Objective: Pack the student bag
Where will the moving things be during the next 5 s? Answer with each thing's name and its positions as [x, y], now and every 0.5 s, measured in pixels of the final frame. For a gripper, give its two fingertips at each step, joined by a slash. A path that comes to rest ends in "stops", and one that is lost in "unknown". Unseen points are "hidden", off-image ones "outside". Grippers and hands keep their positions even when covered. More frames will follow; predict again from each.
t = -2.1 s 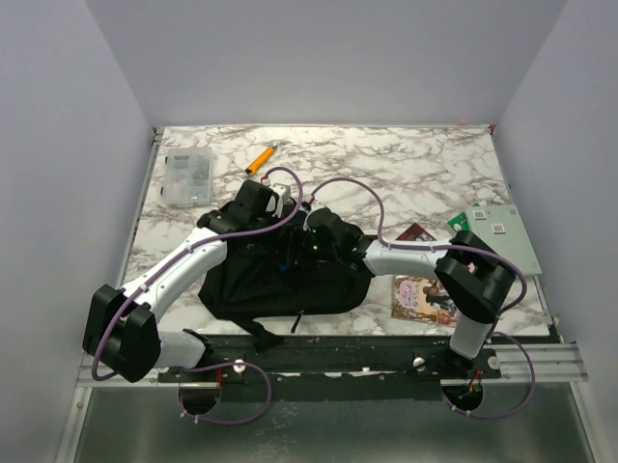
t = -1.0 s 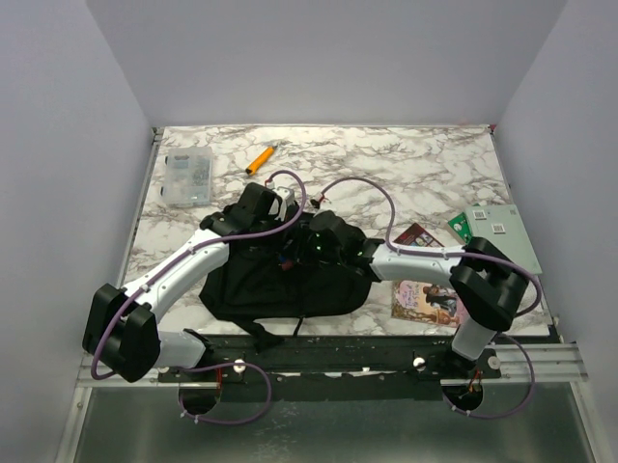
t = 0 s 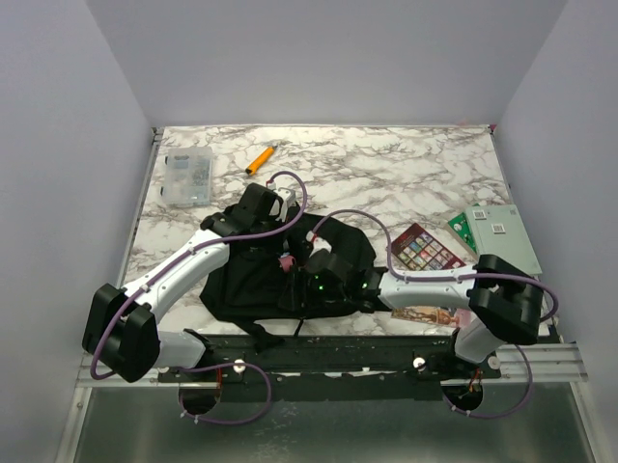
black backpack: [287, 267] [286, 266] [286, 266] [286, 266] [288, 266] [291, 268] [295, 269] [295, 269] [292, 268] [288, 279] [286, 280]
small pink and blue item: [287, 260] [288, 260] [288, 260] [289, 262] [291, 265] [295, 267] [299, 268] hidden [293, 267] [293, 276] [293, 278]
robot's left gripper: [283, 252]/[283, 252] [284, 252]/[284, 252] [284, 251]/[284, 251] [279, 249]/[296, 253] [265, 274]/[282, 272] [272, 289]/[285, 288] [282, 296]/[295, 299] [289, 293]/[289, 293] [281, 278]/[281, 278] [294, 233]/[294, 233] [265, 249]/[284, 251]
robot's right gripper: [280, 301]/[298, 298] [278, 301]/[290, 299] [279, 294]/[293, 291] [279, 293]/[288, 291] [285, 294]/[285, 294] [291, 296]/[291, 296] [296, 299]/[297, 299] [296, 299]/[296, 299] [287, 296]/[287, 296] [289, 316]/[289, 316] [293, 319]/[304, 311]

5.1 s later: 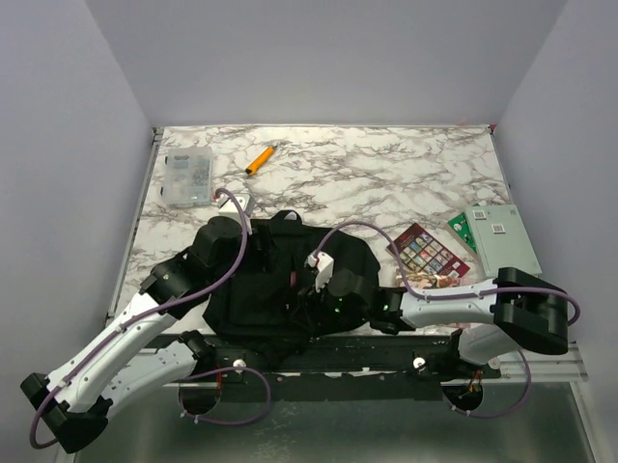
robot's left gripper: [258, 250]/[281, 252] [248, 259]/[274, 261] [248, 264]/[274, 265] [243, 266]/[270, 266] [262, 288]/[280, 288] [288, 297]/[296, 298] [283, 306]/[293, 308] [288, 299]/[289, 299] [286, 300]/[286, 300] [284, 304]/[284, 304] [284, 312]/[284, 312]
robot's right gripper: [291, 316]/[303, 303] [283, 321]/[285, 299] [273, 318]/[272, 298] [272, 300]/[272, 299] [272, 282]/[272, 282] [279, 285]/[279, 285] [278, 280]/[278, 280] [276, 279]/[276, 279] [288, 243]/[288, 243] [287, 211]/[287, 211] [285, 198]/[290, 198]

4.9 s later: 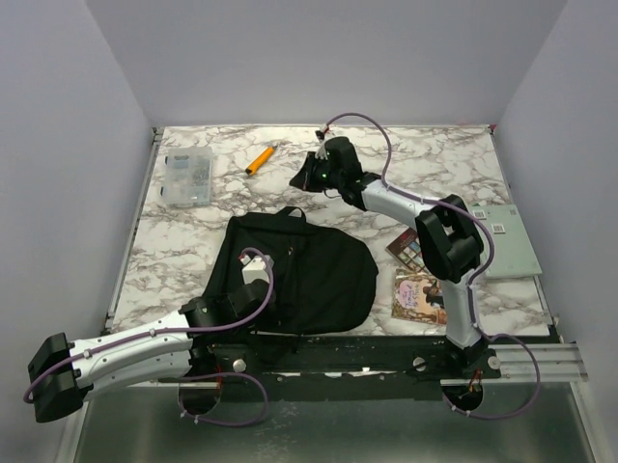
robot's left gripper: [283, 312]/[283, 312] [286, 314]/[286, 314] [287, 314]/[287, 314] [287, 314]/[287, 314] [288, 315]/[288, 315] [288, 316]/[288, 316] [290, 316]/[290, 316] [287, 307]/[303, 307] [263, 255]/[280, 250] [271, 247]/[285, 241] [277, 251]/[291, 246]
robot's right gripper: [290, 185]/[290, 185] [282, 227]/[291, 224] [277, 242]/[283, 238] [278, 253]/[285, 248] [278, 259]/[284, 249] [284, 248]/[284, 248] [289, 193]/[289, 193] [292, 218]/[303, 216] [293, 252]/[307, 254] [293, 259]/[300, 260] [303, 265]/[303, 265]

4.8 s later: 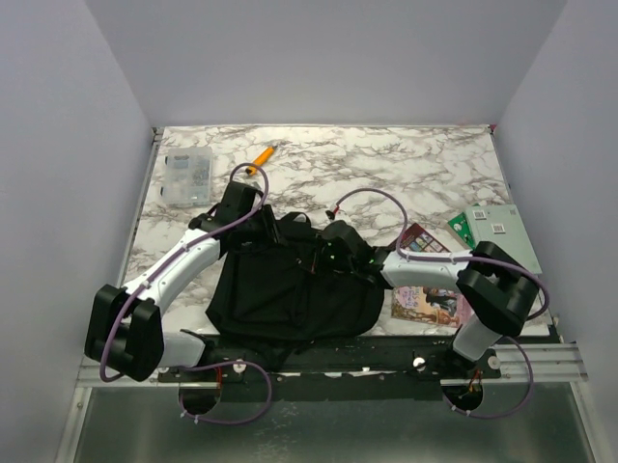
black backpack: [292, 283] [294, 284] [294, 284] [293, 284] [291, 282] [289, 281] [288, 280] [287, 280] [286, 275] [280, 268] [280, 266]
robot's left gripper: [273, 248]/[286, 243] [285, 256]/[298, 253] [293, 263]/[301, 263] [292, 266]/[292, 266] [292, 250]/[292, 250] [287, 234]/[287, 234] [275, 216]/[285, 215] [281, 270]/[308, 272] [287, 266]/[288, 266] [281, 250]/[281, 250] [283, 249]/[283, 249]
robot's right gripper: [302, 264]/[303, 264] [302, 264]/[302, 264] [301, 264]/[301, 264] [299, 264]/[299, 264] [292, 265]/[296, 265] [292, 266]/[293, 266] [284, 262]/[298, 261] [329, 292]/[349, 292] [354, 288]/[371, 290] [332, 271]/[352, 267] [318, 326]/[335, 322]

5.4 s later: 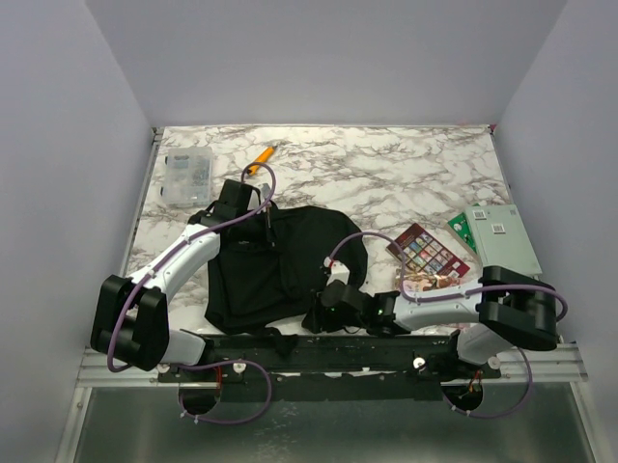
robot's left gripper: [283, 249]/[283, 249] [272, 251]/[287, 249] [291, 300]/[302, 297] [285, 303]/[296, 298] [274, 293]/[291, 290] [313, 270]/[330, 284] [338, 268]/[348, 279] [344, 274]/[344, 274] [331, 307]/[331, 307] [334, 302]/[346, 316] [354, 288]/[367, 305]
robot's right gripper: [303, 323]/[316, 320] [313, 316]/[313, 316] [329, 311]/[329, 311] [354, 301]/[355, 301] [367, 264]/[367, 264] [361, 268]/[361, 268] [360, 269]/[360, 269] [362, 270]/[362, 270] [383, 241]/[383, 241] [370, 256]/[376, 257] [385, 269]/[399, 271]

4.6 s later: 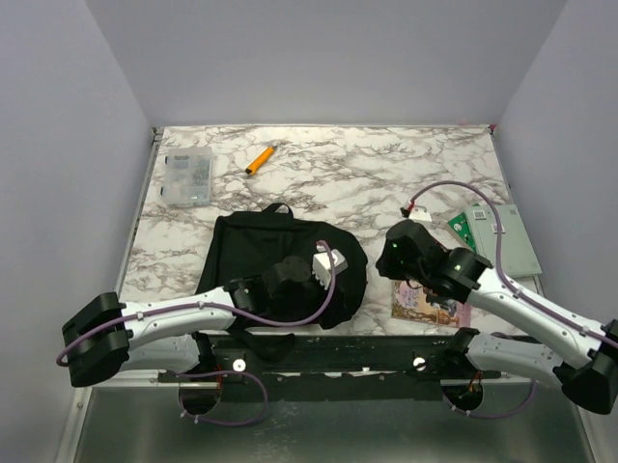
robot's left gripper: [337, 298]/[351, 316] [354, 293]/[364, 306] [345, 289]/[345, 289] [345, 289]/[345, 289] [343, 288]/[343, 288] [355, 279]/[355, 279] [356, 280]/[356, 280] [355, 279]/[355, 279] [349, 226]/[349, 226] [331, 210]/[331, 210] [330, 214]/[330, 214]
robot's right gripper: [378, 263]/[386, 264] [381, 271]/[399, 273] [359, 304]/[375, 305] [341, 293]/[356, 302] [348, 293]/[352, 294] [337, 305]/[352, 306] [333, 297]/[345, 302] [337, 294]/[339, 295] [335, 312]/[335, 312] [335, 308]/[351, 309] [344, 244]/[363, 244]

